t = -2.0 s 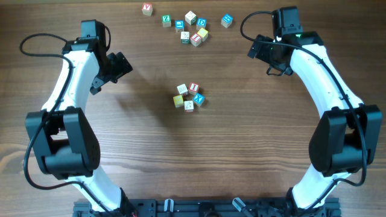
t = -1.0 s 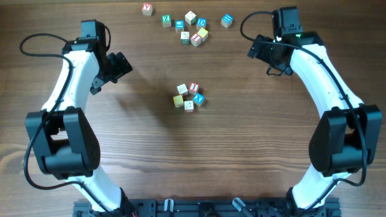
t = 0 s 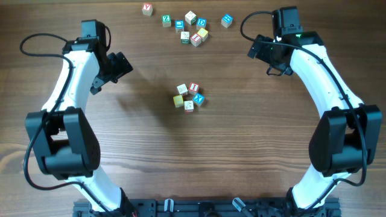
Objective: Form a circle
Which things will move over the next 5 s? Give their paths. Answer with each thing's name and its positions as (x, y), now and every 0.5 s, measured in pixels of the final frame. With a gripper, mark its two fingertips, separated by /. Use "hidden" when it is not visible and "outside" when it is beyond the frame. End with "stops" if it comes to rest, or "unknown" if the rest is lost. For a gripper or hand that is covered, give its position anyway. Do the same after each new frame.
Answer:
robot's left gripper: (102, 87)/(126, 72) (72, 63)/(103, 43) (56, 66)/(90, 45) (74, 79)/(104, 68) (83, 103)/(112, 95) (79, 108)/(108, 104) (81, 109)/(109, 105) (85, 108)/(113, 105) (98, 112)/(123, 107) (103, 119)/(128, 111) (103, 119)/(128, 111)

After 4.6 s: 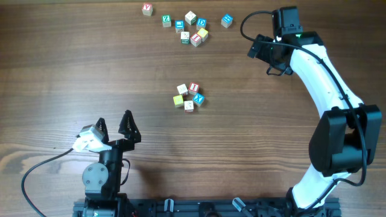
robot's right gripper: (255, 51)/(281, 63) (255, 51)/(281, 63) (255, 51)/(281, 63) (255, 51)/(281, 63) (255, 51)/(281, 63) (277, 21)/(307, 37) (305, 22)/(338, 39) (281, 58)/(311, 73) (278, 75)/(305, 87) (284, 98)/(310, 106) (311, 107)/(337, 104)

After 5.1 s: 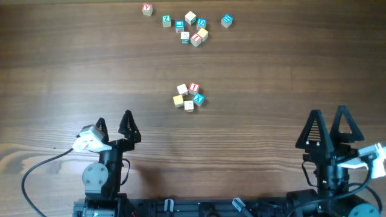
robot's right gripper: (315, 109)/(341, 105) (306, 104)/(331, 104) (286, 106)/(309, 110) (288, 105)/(312, 107) (284, 107)/(307, 112) stops

